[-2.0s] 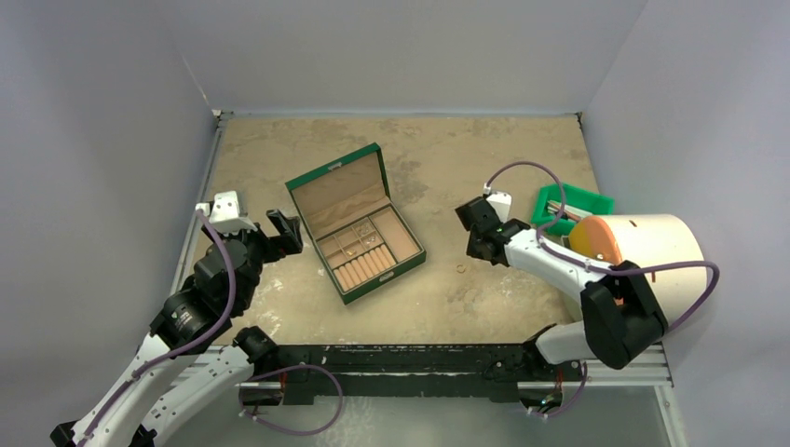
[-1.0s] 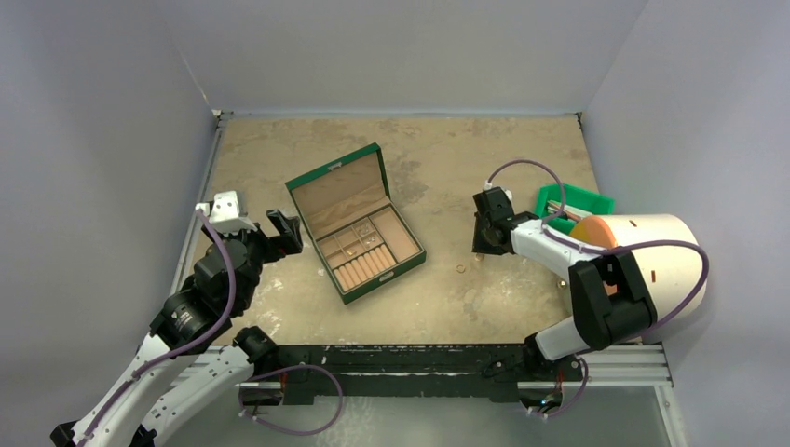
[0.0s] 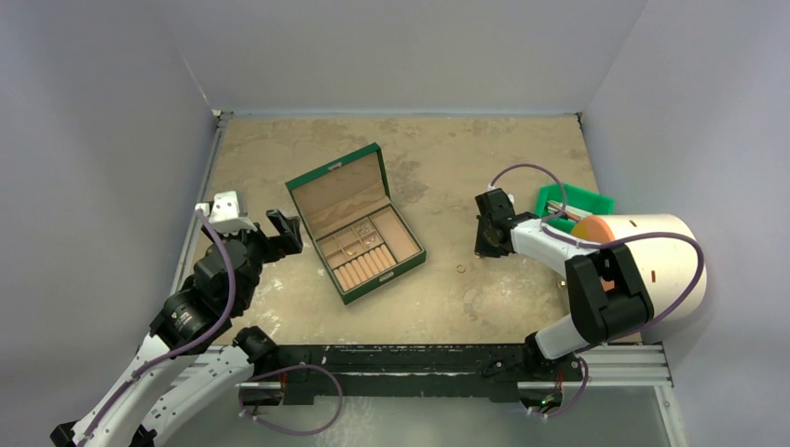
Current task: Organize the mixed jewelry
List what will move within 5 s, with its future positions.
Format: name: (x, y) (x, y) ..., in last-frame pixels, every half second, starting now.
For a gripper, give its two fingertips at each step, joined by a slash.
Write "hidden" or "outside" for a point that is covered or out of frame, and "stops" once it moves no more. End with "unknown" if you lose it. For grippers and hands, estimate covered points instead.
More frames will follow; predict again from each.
small gold ring: (479, 258) hidden hidden hidden hidden hidden (364, 253) (363, 253) (364, 253) (368, 260) (366, 268)
robot's left gripper: (255, 223)/(296, 217) (255, 223)/(296, 217) (283, 221)/(321, 222) (330, 243)/(356, 243) (354, 254)/(367, 251) (360, 254)/(365, 252) (360, 252)/(362, 251) (360, 252)/(361, 252) (363, 248)/(363, 248) (368, 255)/(368, 256) (365, 267)/(365, 268)
robot's right gripper: (482, 253)/(482, 253) (479, 251)/(479, 251) (443, 252)/(443, 252) (402, 249)/(402, 249) (373, 242)/(373, 242) (367, 248)/(367, 248) (365, 251)/(365, 251) (365, 251)/(366, 251) (371, 258)/(379, 253) (377, 271)/(386, 260) (372, 278)/(376, 266)

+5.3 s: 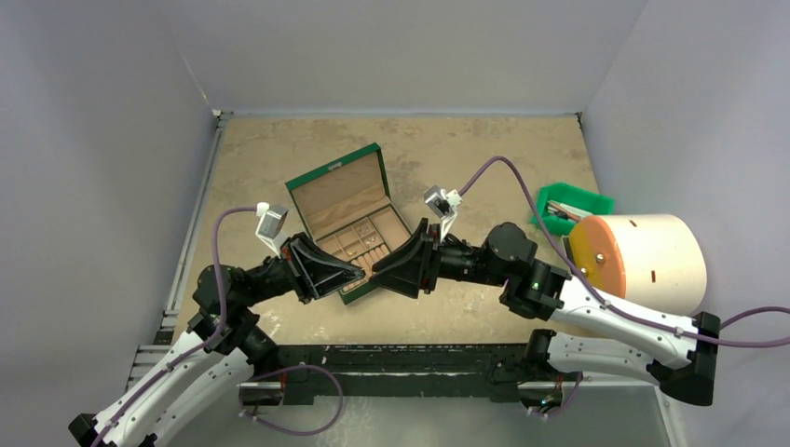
robot's left gripper: (363, 270)/(363, 271) (363, 271)/(363, 271) (363, 270)/(363, 271) (361, 259)/(362, 269) (319, 236)/(334, 244) (284, 230)/(305, 231) (271, 232)/(295, 231) stops
robot's right gripper: (369, 278)/(372, 267) (368, 276)/(369, 271) (368, 273)/(368, 273) (370, 270)/(370, 270) (363, 245)/(363, 245) (360, 239)/(360, 239) (364, 256)/(364, 256) (363, 264)/(363, 264) (362, 267)/(362, 267) (357, 267)/(364, 264) (370, 251)/(380, 246)

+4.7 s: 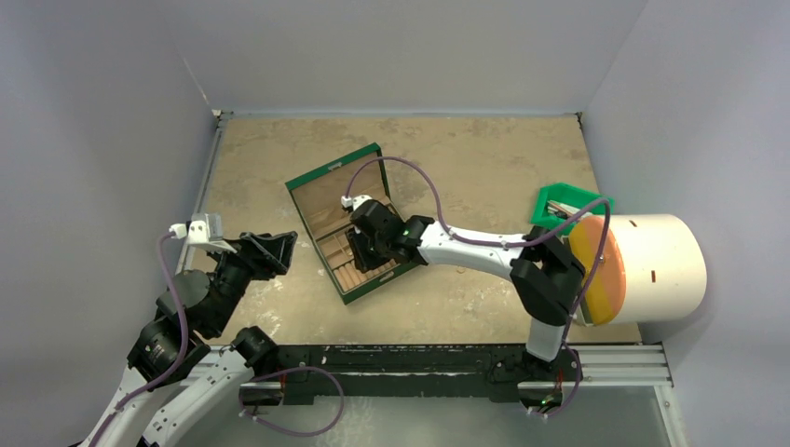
robot's right gripper: (358, 264)/(366, 260) (389, 248)/(400, 244) (452, 256)/(462, 257) (459, 264)/(467, 268) (460, 266)/(465, 270) (462, 267)/(466, 271) (462, 266)/(466, 269) (459, 266)/(461, 267) (444, 273)/(446, 274) (432, 289)/(436, 289) (441, 297)/(443, 297)

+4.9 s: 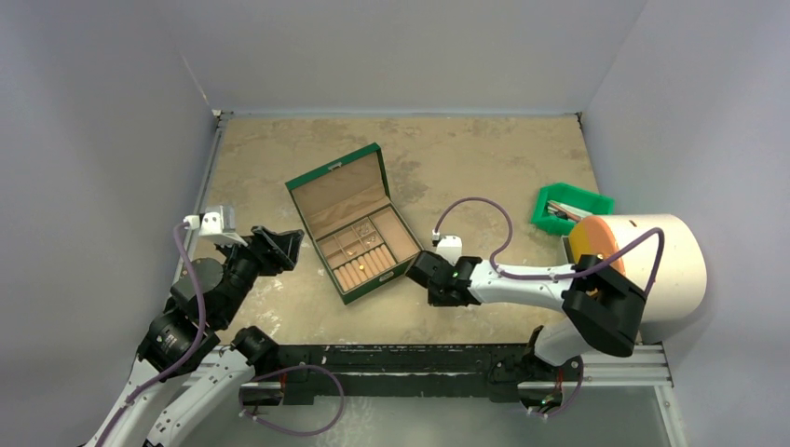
robot's left gripper: (276, 232)/(300, 230) (276, 232)/(300, 230) (276, 232)/(300, 230) (276, 232)/(300, 230) (276, 232)/(301, 230) (276, 231)/(301, 230) (278, 232)/(303, 231) (311, 238)/(334, 241) (347, 258)/(364, 263) (354, 260)/(367, 266) (357, 263)/(365, 266)
robot's right gripper: (439, 297)/(440, 297) (436, 294)/(440, 294) (418, 292)/(424, 291) (418, 294)/(421, 293) (420, 299)/(422, 299) (421, 300)/(421, 300) (426, 299)/(426, 299) (421, 285)/(421, 285) (393, 261)/(393, 261) (373, 252)/(373, 252) (363, 251)/(363, 251)

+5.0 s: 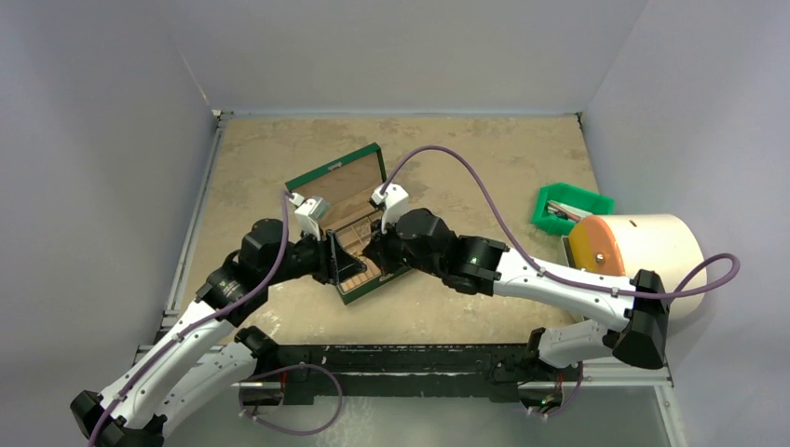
thin gold ring: hidden hidden hidden hidden (364, 265) (365, 275) (366, 283) stops
robot's left gripper: (357, 263)/(365, 266) (358, 263)/(364, 265) (359, 263)/(363, 265) (362, 264)/(363, 264) (362, 264)/(362, 265) (365, 272)/(366, 273) (367, 282)/(367, 282) stops
robot's right gripper: (364, 251)/(364, 251) (367, 266)/(367, 266) (365, 260)/(365, 260) (364, 260)/(364, 260) (368, 266)/(374, 261) (374, 280)/(379, 273) (371, 289)/(374, 281) (369, 287)/(371, 281) (370, 287)/(372, 281) (367, 288)/(368, 283) (368, 287)/(368, 287)

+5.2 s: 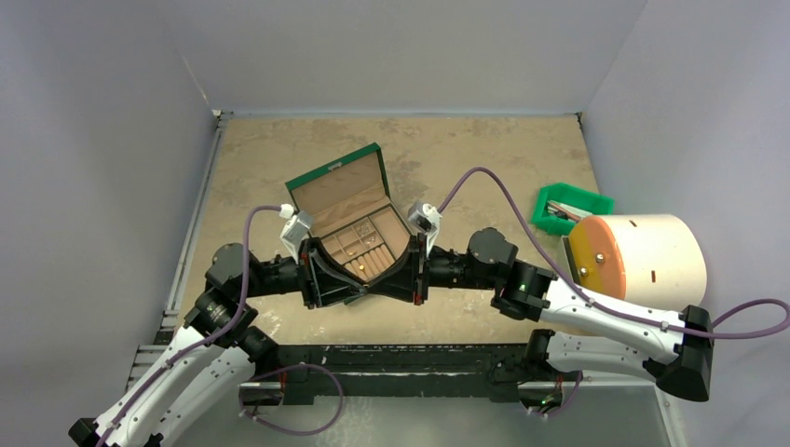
thin gold ring: (364, 288) (371, 278) hidden hidden hidden hidden hidden hidden (367, 243) stops
robot's left gripper: (366, 284)/(366, 288) (360, 271)/(365, 283) (349, 261)/(359, 271) (334, 253)/(346, 261) (332, 250)/(344, 257) (330, 248)/(343, 255) (330, 248)/(343, 254) (330, 247)/(343, 254) (326, 238)/(340, 241) (314, 199)/(323, 199) (300, 142)/(301, 142)
robot's right gripper: (368, 287)/(368, 287) (373, 275)/(373, 275) (377, 257)/(377, 257) (374, 257)/(374, 257) (378, 260)/(378, 260) (378, 261)/(378, 261) (376, 261)/(376, 261) (374, 261)/(378, 260) (386, 243)/(393, 242) (422, 260)/(426, 259) (439, 270)/(439, 270)

